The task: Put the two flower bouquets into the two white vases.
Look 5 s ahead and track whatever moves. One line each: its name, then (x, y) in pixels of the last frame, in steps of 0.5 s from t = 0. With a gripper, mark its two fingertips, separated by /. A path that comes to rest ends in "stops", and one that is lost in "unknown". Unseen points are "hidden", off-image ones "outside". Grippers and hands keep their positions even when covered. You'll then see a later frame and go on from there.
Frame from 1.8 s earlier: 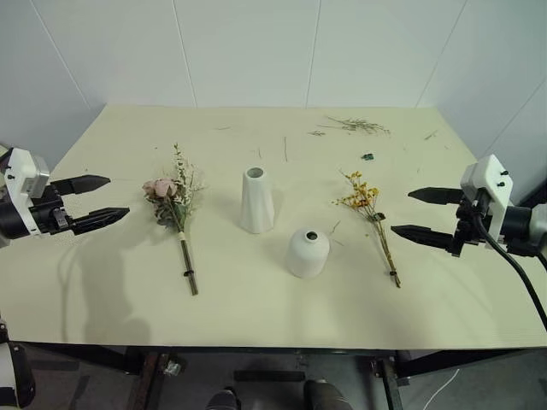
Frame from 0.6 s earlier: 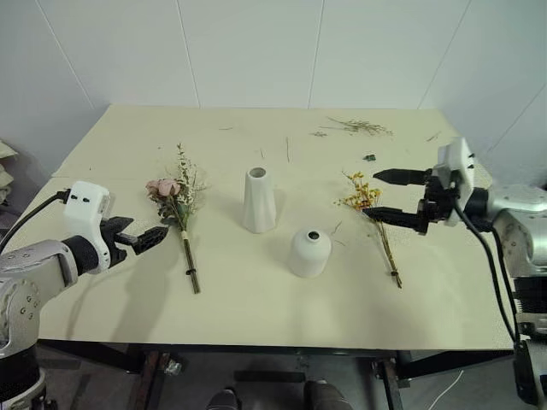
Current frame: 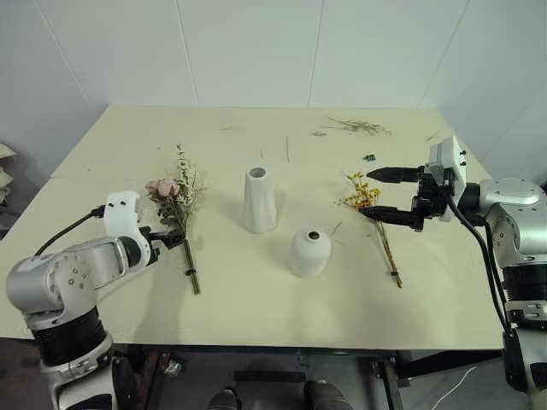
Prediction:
pink and white flower bouquet: (177, 208) (181, 206) (188, 203) (178, 120) (187, 33) (217, 19) (232, 32) (245, 44) (262, 57) (272, 79) (245, 113)
left gripper: (156, 230)/(184, 234) (176, 228)/(195, 233) (186, 229)/(197, 233) (184, 168)/(193, 169) (204, 79)/(211, 79) (235, 55)/(242, 55) (249, 77)/(256, 78) (260, 95)/(267, 96) (271, 119)/(278, 120) (268, 137)/(282, 141) (253, 147)/(281, 156)
right gripper: (366, 175)/(357, 210) (371, 175)/(362, 210) (375, 174)/(364, 209) (387, 173)/(372, 207) (406, 177)/(387, 213) (417, 186)/(395, 222) (429, 193)/(405, 229) (434, 196)/(409, 232) (434, 196)/(409, 231) (431, 196)/(405, 231) (426, 191)/(401, 227)

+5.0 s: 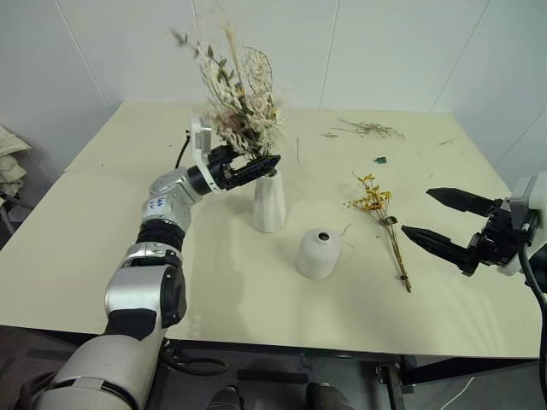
pink and white flower bouquet: (245, 113) (253, 123) (245, 123) stops
yellow flower bouquet: (374, 217) (374, 217) (374, 217) (374, 217) (374, 217) (383, 184) (403, 109) (346, 103) (313, 106) (307, 107) (308, 98)
left gripper: (253, 147)/(281, 156) (228, 158)/(238, 187) (190, 185)/(191, 221) (178, 210)/(170, 256) (170, 222)/(158, 275) (177, 210)/(167, 261) (190, 199)/(180, 247) (195, 196)/(185, 242) stops
right gripper: (426, 191)/(401, 227) (413, 197)/(391, 231) (414, 220)/(387, 241) (402, 228)/(381, 245) (392, 238)/(379, 247) (400, 216)/(392, 220) (405, 164)/(398, 167) (345, 177)/(338, 181) (318, 180)/(312, 183) (314, 179)/(307, 183) (314, 174)/(307, 177)

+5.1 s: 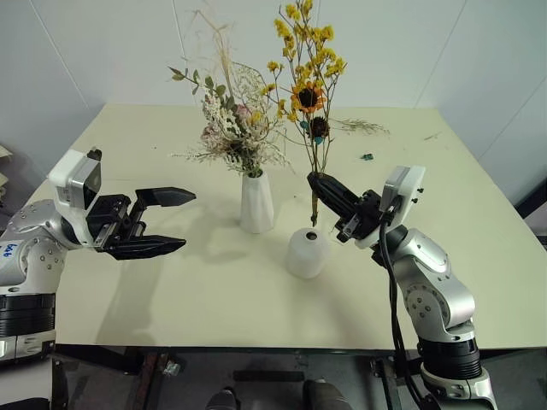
yellow flower bouquet: (309, 96) (308, 106) (294, 119) (291, 120) (294, 111) (295, 107) (296, 120) (294, 146) (292, 166) (295, 175) (298, 182)
left gripper: (197, 196)/(187, 242) (197, 196)/(187, 242) (197, 197)/(187, 242) (197, 197)/(187, 243) (197, 198)/(187, 243) (197, 198)/(187, 243) (191, 197)/(182, 242) (177, 197)/(170, 242) (166, 194)/(159, 238) (168, 192)/(161, 236) (172, 191)/(166, 233)
right gripper: (314, 173)/(307, 176) (314, 179)/(308, 183) (307, 186)/(301, 189) (307, 185)/(300, 189) (310, 179)/(303, 183) (309, 178)/(302, 182) (309, 185)/(302, 189) (306, 201)/(300, 204) (305, 215)/(298, 218) (326, 220)/(313, 235) (352, 222)/(332, 253)

